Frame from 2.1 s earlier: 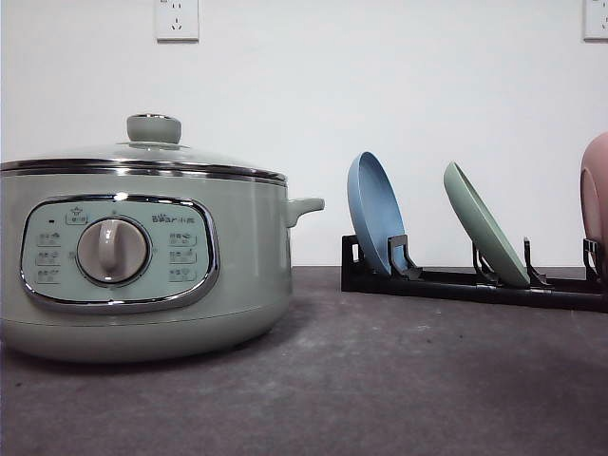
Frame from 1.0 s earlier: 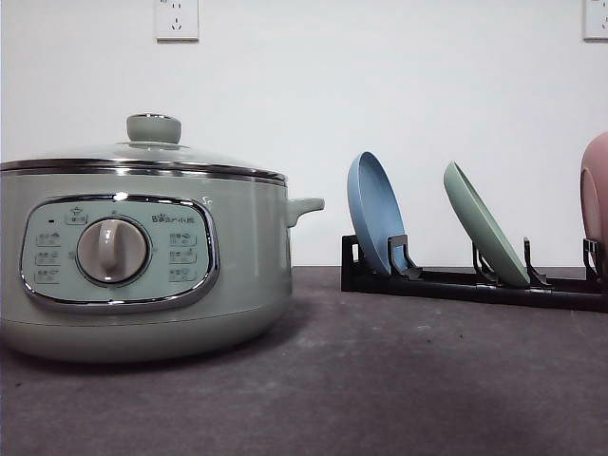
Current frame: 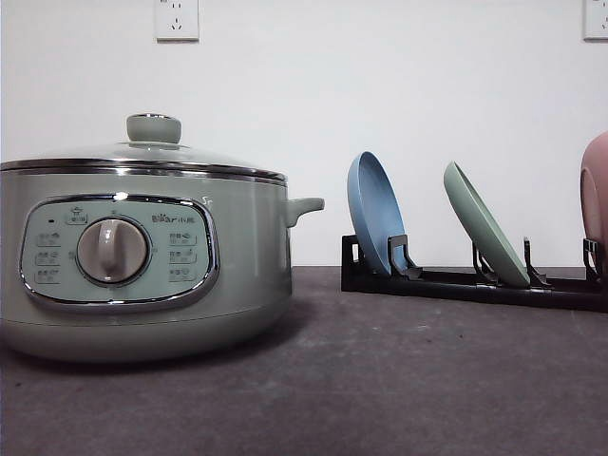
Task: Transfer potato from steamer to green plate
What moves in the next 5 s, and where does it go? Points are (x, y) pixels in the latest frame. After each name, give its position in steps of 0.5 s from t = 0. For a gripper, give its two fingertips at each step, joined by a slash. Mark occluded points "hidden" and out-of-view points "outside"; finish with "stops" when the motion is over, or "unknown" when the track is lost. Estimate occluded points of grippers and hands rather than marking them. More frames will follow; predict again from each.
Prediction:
green plate: (486, 224) (486, 224) (486, 224) (486, 224) (486, 224) (486, 224) (486, 224) (486, 217) (483, 181) (484, 106) (492, 81)
robot's right gripper: outside outside outside outside/(532, 12) (443, 87)/(480, 106) (425, 168)/(456, 179) (435, 183)/(444, 186) (439, 184)/(439, 184) (438, 141)/(438, 141) (435, 53)/(436, 54) (423, 33)/(423, 33)

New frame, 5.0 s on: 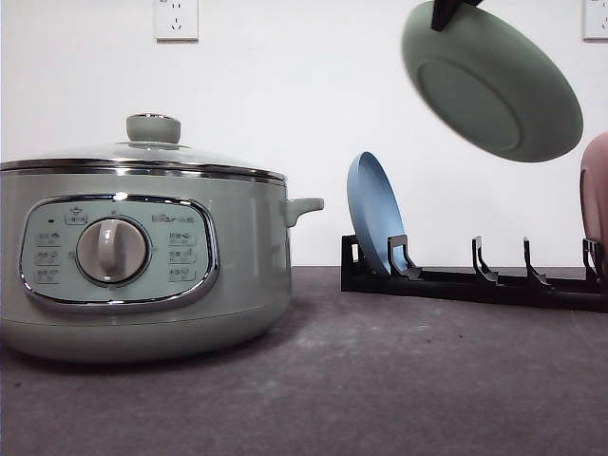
green plate: (492, 81) (483, 171) (478, 255) (478, 333) (479, 358) (480, 368) stops
robot's left gripper: (1, 21)/outside (1, 21)/outside (1, 21)/outside (1, 21)/outside (1, 21)/outside (1, 21)/outside (1, 21)/outside (1, 21)/outside outside (126, 33)/(169, 4) (171, 138)/(215, 123)
robot's right gripper: (423, 33)/(423, 33) (413, 151)/(413, 151) (412, 260)/(412, 259) (418, 374)/(419, 374) (402, 442)/(421, 405) (326, 223)/(354, 216) outside outside outside outside outside

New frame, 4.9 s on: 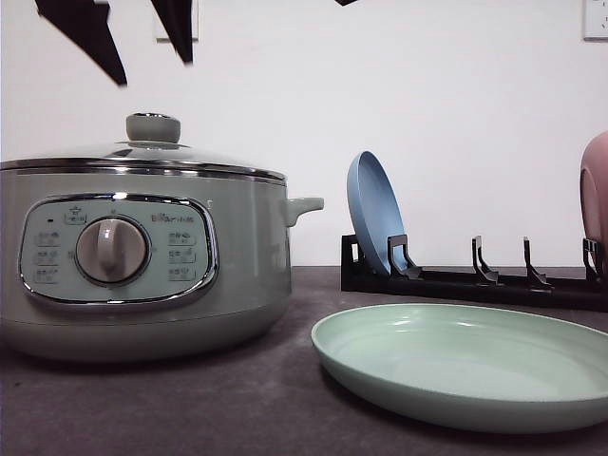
glass steamer lid: (143, 155) (143, 155) (143, 155) (143, 155) (142, 154) (117, 122) (13, 65) (0, 74) stops
robot's left gripper: (168, 119)/(212, 103) (171, 168)/(215, 159) (178, 174)/(211, 167) (181, 174)/(204, 169) (192, 170)/(192, 170) (165, 124)/(165, 124) (59, 70)/(59, 70) outside outside outside outside
robot's right gripper: outside outside outside outside outside outside outside outside/(327, 1) outside/(246, 19) (130, 111)/(176, 133) (111, 188)/(160, 201)

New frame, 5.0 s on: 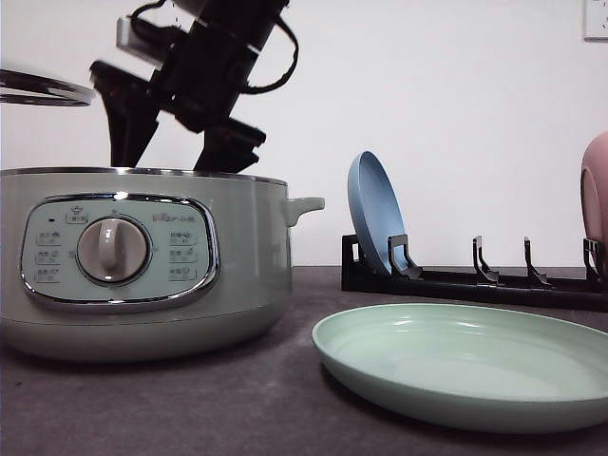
glass steamer lid: (0, 77) (0, 77) (0, 77) (0, 77) (0, 73) (4, 64) (59, 53) (73, 49) (73, 49) (88, 46) (117, 71)
orange-brown potato: hidden hidden hidden hidden (229, 39) (365, 0) (480, 51) (486, 232) (474, 331) (469, 331) (464, 333)
robot's left gripper: outside outside outside outside (3, 71)/(3, 71) (53, 68)/(53, 68) (111, 60)/(111, 60) (126, 57)/(126, 57) (127, 57)/(127, 57) (133, 56)/(133, 56) (166, 71)/(166, 71)
robot's right gripper: (111, 188)/(160, 201) (115, 224)/(165, 231) (121, 259)/(162, 262) (132, 237)/(152, 240) (201, 47)/(218, 56) outside/(350, 9) (430, 63)/(449, 73) (438, 226)/(460, 235) (423, 324)/(456, 334) (403, 313)/(477, 335) (394, 127)/(456, 156)

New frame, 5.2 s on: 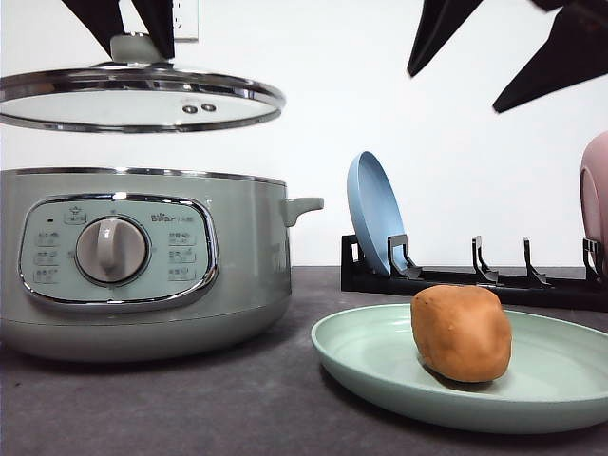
glass steamer lid: (133, 89) (137, 123) (139, 144) (142, 153) stops
robot's left gripper: (182, 94)/(182, 94) (195, 142)/(195, 142) (189, 150)/(189, 150) (193, 166)/(193, 166) (182, 173)/(205, 168) (171, 110)/(206, 100) outside outside outside stops
robot's right gripper: (410, 71)/(471, 101) (442, 37)/(505, 69) (445, 42)/(508, 73) (445, 42)/(508, 73) (445, 42)/(508, 73) (444, 41)/(507, 73) (436, 44)/(495, 88) (440, 37)/(497, 101) (477, 76)/(477, 76) (473, 73)/(473, 73) (471, 71)/(471, 71)

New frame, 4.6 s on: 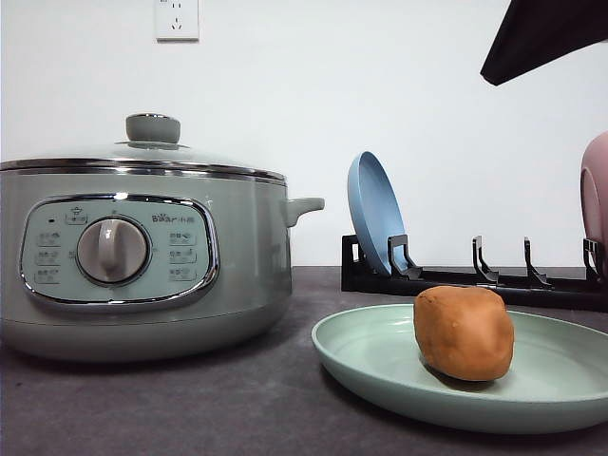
robot's right gripper: (471, 71)/(471, 71) (471, 71)/(471, 71) (471, 71)/(471, 71) (471, 71)/(471, 71) (471, 71)/(471, 71) (471, 71)/(471, 71) (470, 71)/(470, 71) (470, 71)/(470, 71) (480, 61)/(480, 61) outside outside

